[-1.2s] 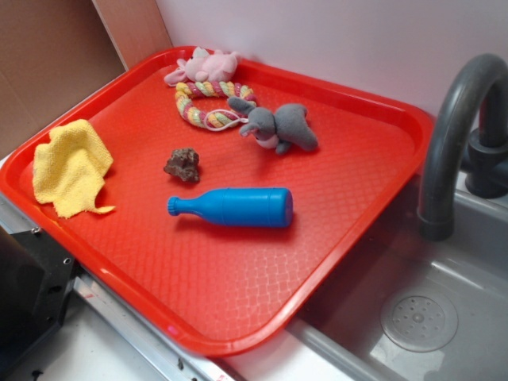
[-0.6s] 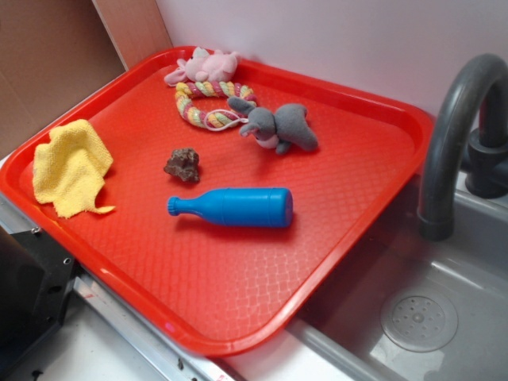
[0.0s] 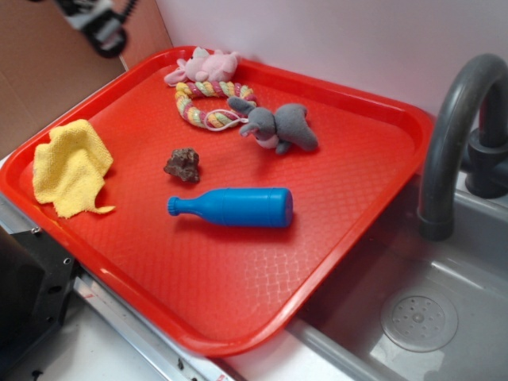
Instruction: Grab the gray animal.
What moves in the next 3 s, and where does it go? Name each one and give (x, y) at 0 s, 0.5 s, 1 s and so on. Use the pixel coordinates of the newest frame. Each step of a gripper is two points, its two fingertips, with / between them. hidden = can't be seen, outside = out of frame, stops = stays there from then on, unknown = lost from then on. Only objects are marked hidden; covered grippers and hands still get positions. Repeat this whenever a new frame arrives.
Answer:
gray plush animal: (279, 127) (279, 127) (279, 127) (273, 127) (275, 137) (189, 60) (138, 13)
robot's right gripper: (88, 7)/(121, 42) (208, 39)/(227, 76) (255, 78)/(274, 112) (265, 116)/(281, 154) (274, 141)/(284, 176) (214, 85)/(230, 112) outside/(119, 14)

